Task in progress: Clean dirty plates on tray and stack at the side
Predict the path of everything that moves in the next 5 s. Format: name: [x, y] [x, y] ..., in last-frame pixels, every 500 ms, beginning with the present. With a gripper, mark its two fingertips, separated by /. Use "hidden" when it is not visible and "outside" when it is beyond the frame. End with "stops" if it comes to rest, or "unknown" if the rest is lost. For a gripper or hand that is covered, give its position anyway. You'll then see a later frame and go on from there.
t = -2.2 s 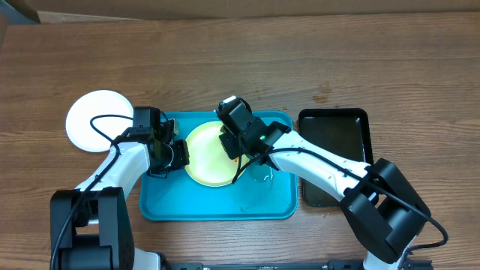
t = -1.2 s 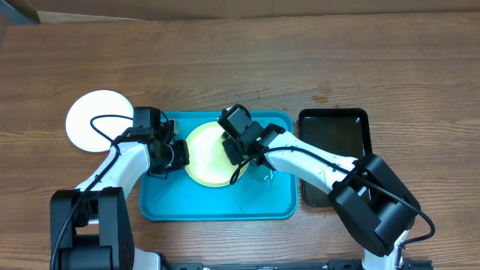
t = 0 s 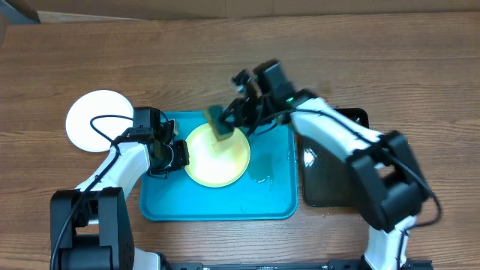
yellow plate: [217, 154] [217, 154] [217, 154] [217, 154] [217, 154] [217, 154] [220, 149] [223, 143] [235, 138] [263, 133] [255, 126]
green and yellow sponge: [219, 122] [233, 132] [223, 142] [213, 151] [220, 146] [239, 130] [278, 145] [317, 160] [341, 169] stops
robot's left gripper: [187, 161]/[187, 161] [187, 161]/[187, 161] [187, 161]/[187, 161] [187, 161]/[187, 161] [187, 161]/[187, 161] [187, 161]/[187, 161] [184, 166]/[184, 166] [175, 149]/[175, 149] [200, 136]/[200, 136] [232, 132]/[233, 132] [239, 122]/[239, 122]
robot's right gripper: [222, 121]/[222, 121] [234, 133]/[234, 133] [214, 147]/[214, 147] [211, 152]/[211, 152] [221, 149]/[221, 149] [246, 130]/[247, 130] [336, 146]/[336, 146] [335, 170]/[351, 176] [327, 168]/[359, 179] stops

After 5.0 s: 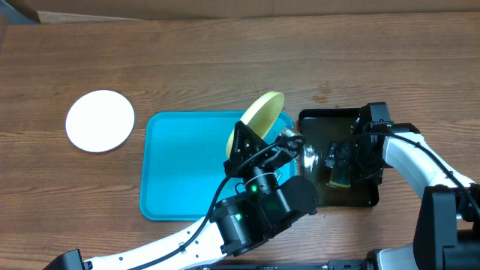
yellow plate: [255, 126] [246, 125] [217, 161] [215, 164] [216, 168] [221, 157] [172, 113] [104, 115] [99, 120] stops
robot's left gripper: [239, 122]/[239, 122] [237, 115]/[239, 115] [169, 113]/[173, 112] [148, 158]/[170, 147] [183, 164]/[200, 160] [189, 163]/[189, 163] [132, 120]/[132, 120] [77, 141]/[77, 140] [68, 143]/[84, 117] [117, 128]/[134, 103] [123, 128]/[143, 104]

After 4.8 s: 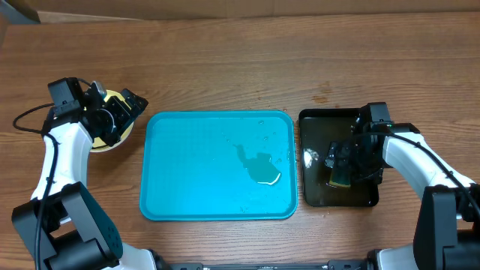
robot's right gripper: [326, 164]/[359, 176] [327, 165]/[359, 176] [327, 165]/[359, 176] [327, 163]/[360, 174] [340, 137]/[376, 147] [366, 144]/[406, 149] [393, 148]/[444, 137] [349, 150]/[387, 144] [346, 154]/[385, 150] stops

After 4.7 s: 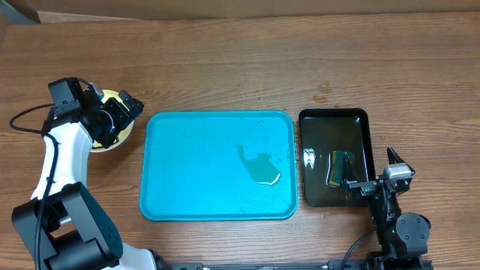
robot's left gripper: [121, 128]/[142, 105] [121, 128]/[142, 105] [116, 125]/[138, 101] [137, 94]/[170, 81] [157, 140]/[193, 140] [125, 140]/[167, 152] [140, 149]/[176, 151] [147, 158]/[183, 159] stops

